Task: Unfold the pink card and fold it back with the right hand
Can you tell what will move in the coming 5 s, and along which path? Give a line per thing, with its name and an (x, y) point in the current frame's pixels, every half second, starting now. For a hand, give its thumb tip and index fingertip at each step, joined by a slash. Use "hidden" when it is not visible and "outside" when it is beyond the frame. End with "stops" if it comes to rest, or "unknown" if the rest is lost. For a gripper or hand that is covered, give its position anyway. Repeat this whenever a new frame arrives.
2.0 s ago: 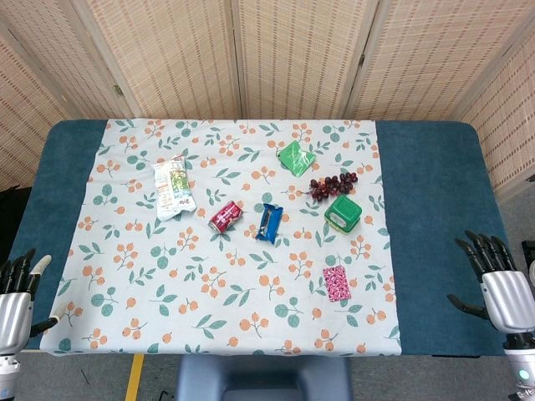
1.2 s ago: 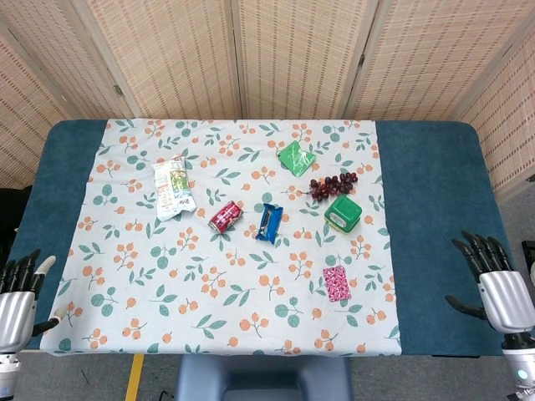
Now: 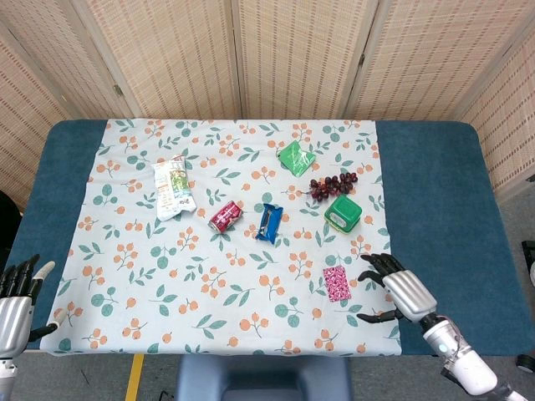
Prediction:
pink patterned card: (337, 283) (337, 283) (337, 283) (342, 282) (342, 282) (342, 282) (354, 279) (369, 275) stops
pink patterned card: (337, 283) (337, 283) (337, 283) (337, 283) (337, 283) (337, 283) (343, 281) (349, 281) stops
right robot hand: (357, 315)/(359, 280) (337, 317)/(338, 284) (331, 317)/(333, 286) (336, 317)/(339, 286) (348, 314)/(352, 283) (333, 316)/(336, 284) (342, 312)/(346, 281) (361, 307)/(368, 277) (340, 315)/(344, 285) (325, 321)/(327, 290) (335, 318)/(337, 287)

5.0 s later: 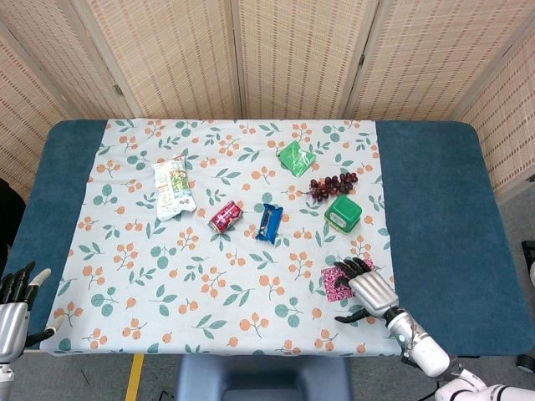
pink patterned card: (369, 275) (369, 275) (369, 275) (369, 275) (369, 275) (369, 275) (369, 275) (380, 272) stops
pink patterned card: (349, 281) (350, 280) (350, 280) (355, 279) stops
right robot hand: (335, 318)/(337, 287) (344, 313)/(347, 282) (338, 316)/(340, 285) (343, 313)/(346, 283) (356, 310)/(360, 280) (370, 306)/(375, 277) (360, 308)/(364, 278) (369, 305)/(374, 276) (374, 303)/(380, 273) (365, 299)/(370, 271) (360, 299)/(363, 269)

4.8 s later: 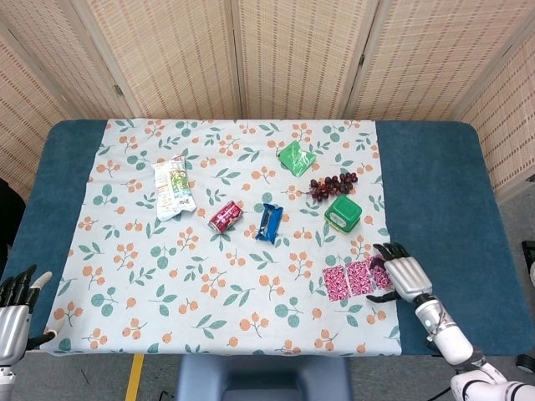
pink patterned card: (383, 270) (383, 270) (383, 270) (383, 270) (383, 270) (383, 270) (383, 270) (383, 270) (382, 270) (380, 271) (369, 275)
pink patterned card: (336, 283) (336, 283) (336, 283) (336, 283) (337, 284) (338, 285) (364, 276) (381, 271) (382, 272) (380, 272) (369, 275)
right robot hand: (366, 297)/(371, 268) (350, 302)/(350, 271) (342, 303)/(338, 269) (339, 302)/(335, 267) (340, 303)/(334, 268) (342, 302)/(332, 268) (370, 292)/(360, 258) (387, 288)/(377, 253) (388, 288)/(377, 254) (384, 289)/(374, 253) (370, 299)/(359, 261)

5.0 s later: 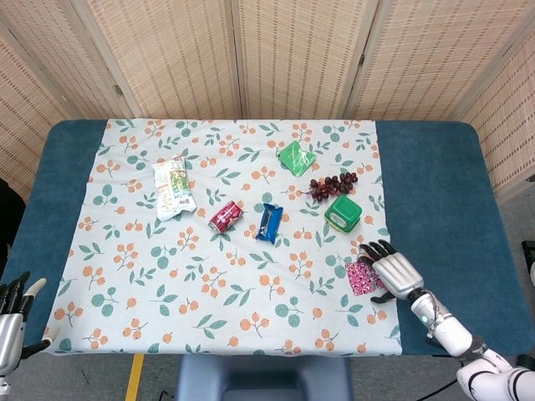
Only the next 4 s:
pink patterned card: (369, 275) (368, 275) (366, 276) (363, 277) (361, 280) (369, 274) (380, 271) stops
pink patterned card: (359, 278) (359, 278) (359, 278) (359, 279) (360, 280) (368, 275) (380, 271) stops
pink patterned card: (369, 275) (367, 275) (365, 276) (362, 278) (361, 280) (369, 274) (380, 271) stops
right robot hand: (370, 299)/(359, 261) (368, 298)/(356, 261) (365, 296)/(353, 260) (363, 296)/(352, 260) (364, 297)/(353, 262) (370, 292)/(360, 257) (385, 287)/(374, 253) stops

